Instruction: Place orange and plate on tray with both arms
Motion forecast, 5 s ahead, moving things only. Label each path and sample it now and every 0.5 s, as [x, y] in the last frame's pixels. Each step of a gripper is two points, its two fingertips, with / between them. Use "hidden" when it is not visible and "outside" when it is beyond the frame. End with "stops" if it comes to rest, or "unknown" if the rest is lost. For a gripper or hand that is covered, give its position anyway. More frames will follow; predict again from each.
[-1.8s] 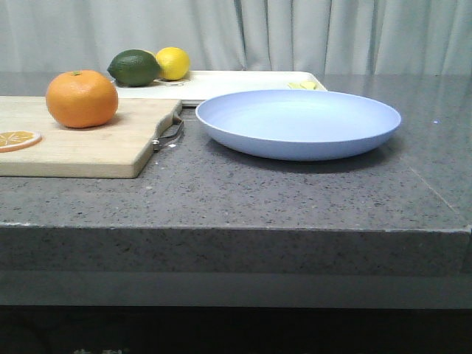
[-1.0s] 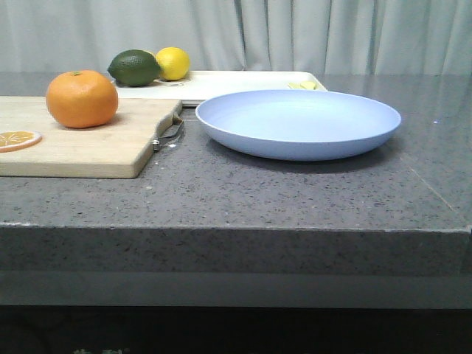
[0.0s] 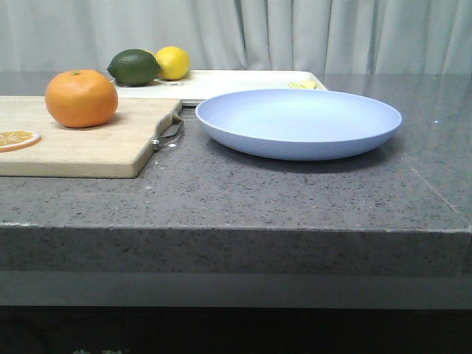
whole orange: [82, 99] [82, 99] [82, 99] [82, 99] [82, 99] [82, 99] [82, 99] [81, 99] [90, 72] [189, 55] [265, 79]
robot's left gripper: outside outside outside outside outside [60, 101]/[123, 100] [113, 120]/[168, 123] [118, 160]/[171, 165] [122, 165]/[163, 170] [228, 94]/[271, 96] [316, 152]/[362, 160]

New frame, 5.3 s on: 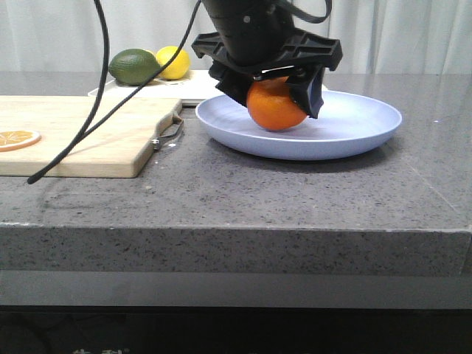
light blue plate: [299, 125] [299, 125] [299, 125] [299, 125] [299, 125] [299, 125] [299, 125] [299, 125] [299, 125] [295, 121] [289, 114]
robot's left gripper: [319, 157]/[367, 165] [320, 159]/[376, 166] [316, 87]/[372, 91] [318, 78]/[319, 78] [299, 50]/[300, 50] [47, 53]/[47, 53] outside stops
robot's right gripper: outside outside outside outside outside outside outside outside [431, 49]/outside [362, 102]/[391, 109] [369, 102]/[374, 103]

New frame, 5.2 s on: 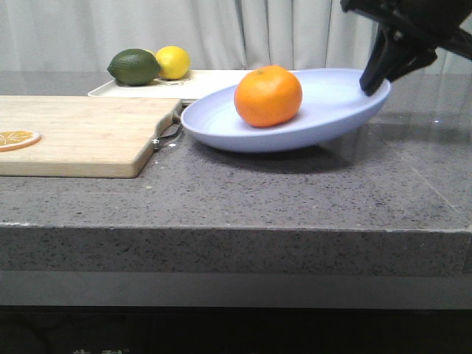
whole orange: [268, 96] [245, 80] [223, 65] [210, 58] [211, 63] [211, 68] stops
light blue plate: [286, 111] [260, 95] [233, 78] [218, 70] [219, 74] [219, 79] stops
robot's right gripper: [370, 79]/[374, 81] [322, 26]/[325, 28] [284, 50]/[287, 52] [284, 68]/[286, 70] [283, 70]/[288, 74] [282, 41]/[296, 52] outside outside outside outside outside

